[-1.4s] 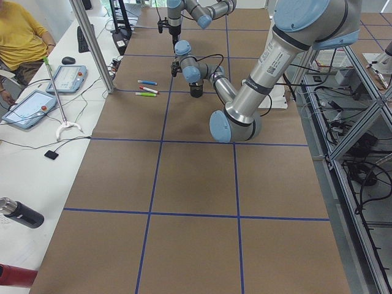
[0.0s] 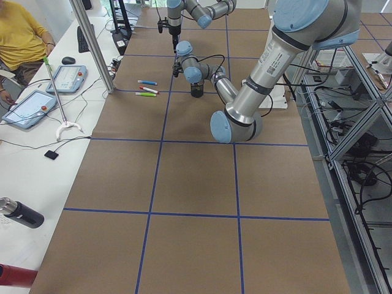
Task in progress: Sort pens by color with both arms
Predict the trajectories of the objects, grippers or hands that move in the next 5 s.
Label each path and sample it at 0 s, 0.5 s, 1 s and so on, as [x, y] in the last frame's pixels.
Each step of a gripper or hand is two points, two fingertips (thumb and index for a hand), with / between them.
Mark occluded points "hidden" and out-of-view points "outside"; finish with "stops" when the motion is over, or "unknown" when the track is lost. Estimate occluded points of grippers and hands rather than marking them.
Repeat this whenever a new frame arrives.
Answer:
yellow marker pen: hidden hidden [197, 80] [187, 77] [173, 72] [156, 74] [141, 84] [140, 95] [144, 100] stops
hand on the right: [48, 50]/[50, 54] [28, 30]/[28, 33] [8, 10]/[6, 13] [3, 5]/[0, 7] [3, 4]/[0, 6] [3, 4]/[0, 6] [3, 4]/[0, 6] [3, 4]/[0, 6] [20, 16]/[16, 18] [42, 39]/[42, 43] [49, 47]/[50, 52]
robot's left gripper: [197, 86]/[197, 83] [197, 84]/[197, 82] [197, 80]/[198, 78] [190, 73]/[191, 70] [177, 68]/[177, 65] [159, 71]/[159, 68] [141, 83]/[141, 80] [144, 94]/[144, 92] [146, 95]/[146, 91] [147, 97]/[148, 84] [149, 96]/[152, 85]

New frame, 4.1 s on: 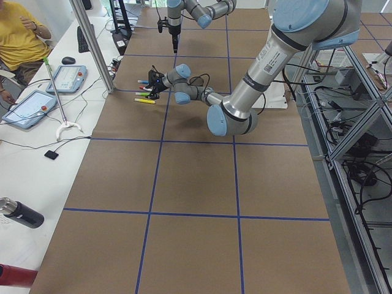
hand on the left: [15, 101]/[13, 105] [13, 101]/[11, 105] outside outside outside outside outside outside [27, 33]/[31, 38] [38, 42]/[42, 47] [46, 48]/[49, 52]
hand on the right: [23, 18]/[20, 21] [46, 44]/[47, 48] [49, 47]/[50, 52] stops
robot's left gripper: [146, 96]/[146, 90] [147, 96]/[148, 84] [150, 96]/[153, 85] [149, 101]/[156, 92] [134, 137]/[146, 125] [129, 186]/[142, 168] [148, 212]/[158, 191] [153, 206]/[164, 185] [156, 206]/[166, 185] stops
robot's right gripper: [176, 53]/[175, 44] [176, 52]/[175, 44] [174, 49]/[173, 41] [177, 33]/[175, 26] [184, 14]/[181, 8] [193, 2]/outside [198, 1]/outside stops

